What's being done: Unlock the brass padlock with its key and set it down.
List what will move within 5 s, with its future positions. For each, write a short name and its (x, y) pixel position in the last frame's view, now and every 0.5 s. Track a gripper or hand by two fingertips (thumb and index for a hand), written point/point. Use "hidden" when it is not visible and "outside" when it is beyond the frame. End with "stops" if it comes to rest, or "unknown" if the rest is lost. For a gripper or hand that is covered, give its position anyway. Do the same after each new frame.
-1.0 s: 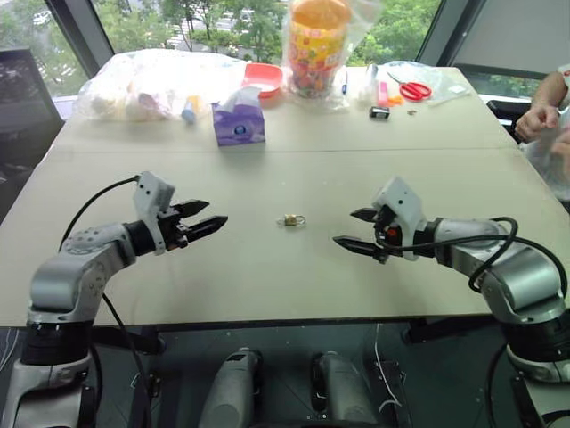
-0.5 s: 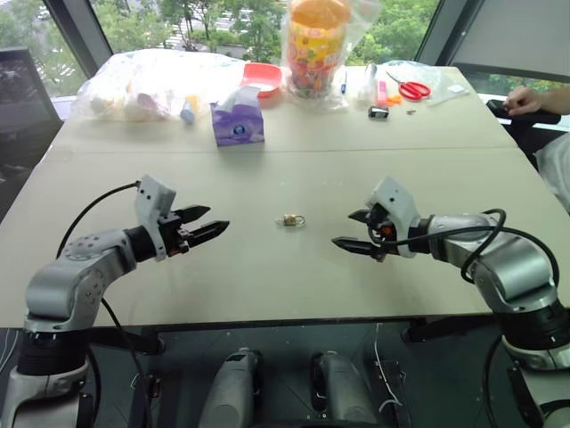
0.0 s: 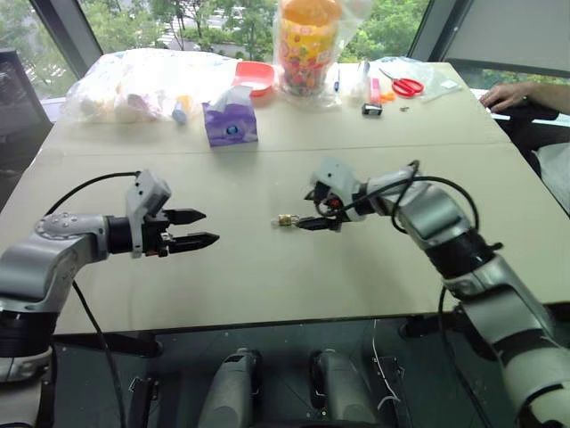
brass padlock: (289, 220) (287, 219) (284, 220) (282, 221) (280, 223) (282, 157) (283, 158) (284, 163) (286, 174) (282, 170) (284, 167)
small silver key: (275, 222) (274, 221) (272, 222) (269, 223) (267, 223) (265, 155) (265, 156) (268, 160) (271, 174) (267, 169) (268, 167)
left gripper: (220, 236)/(207, 216) (224, 235)/(209, 213) (224, 233)/(209, 212) (224, 232)/(209, 212) (225, 230)/(208, 210) (250, 185)/(236, 173) (263, 170)/(253, 162) (273, 160)/(269, 158) (274, 175)/(273, 171) (271, 169)/(263, 160) (274, 167)/(268, 160)
right gripper: (295, 224)/(304, 198) (282, 231)/(288, 209) (279, 231)/(284, 210) (275, 231)/(280, 212) (272, 227)/(275, 217) (272, 163)/(273, 148) (271, 164)/(273, 147) (272, 169)/(273, 152) (275, 181)/(277, 166) (272, 177)/(273, 160) (273, 180)/(276, 152)
human hand on the left: (493, 110)/(484, 106) (493, 113)/(486, 111) (512, 122)/(503, 120) (530, 132)/(520, 130) (552, 142)/(543, 140) (563, 126)/(553, 128) (541, 102)/(522, 102) (508, 102)/(477, 101) (547, 141)/(536, 144) (554, 118)/(539, 127) (538, 119)/(519, 117)

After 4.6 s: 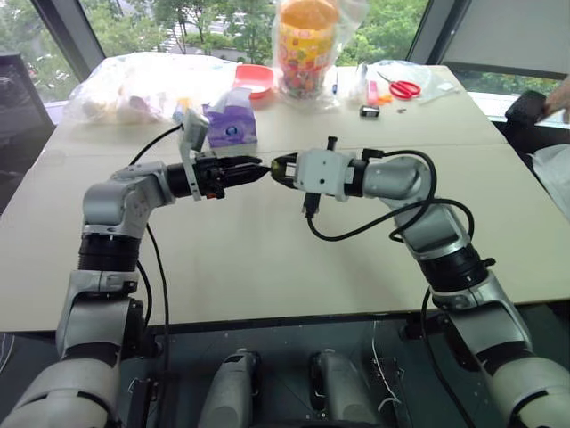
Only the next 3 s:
brass padlock: (282, 170) (284, 166) (286, 162) (288, 162) (290, 164) (290, 167) (299, 174)
small silver key: (267, 169) (268, 166) (270, 163) (272, 161) (275, 163) (275, 166) (284, 171)
left gripper: (271, 169)/(264, 160) (275, 166)/(269, 160) (279, 164)/(274, 159) (283, 163)/(278, 159) (287, 165)/(282, 161) (288, 167)/(282, 162) (297, 172)/(291, 168)
right gripper: (272, 177)/(273, 160) (273, 181)/(277, 150) (274, 185)/(281, 140) (291, 160)/(313, 120) (303, 164)/(328, 128) (316, 190)/(337, 155) (324, 206)/(343, 172)
human hand on the left: (566, 120)/(540, 119) (531, 119)/(513, 116) (497, 117)/(487, 112) (490, 116)/(482, 112) stops

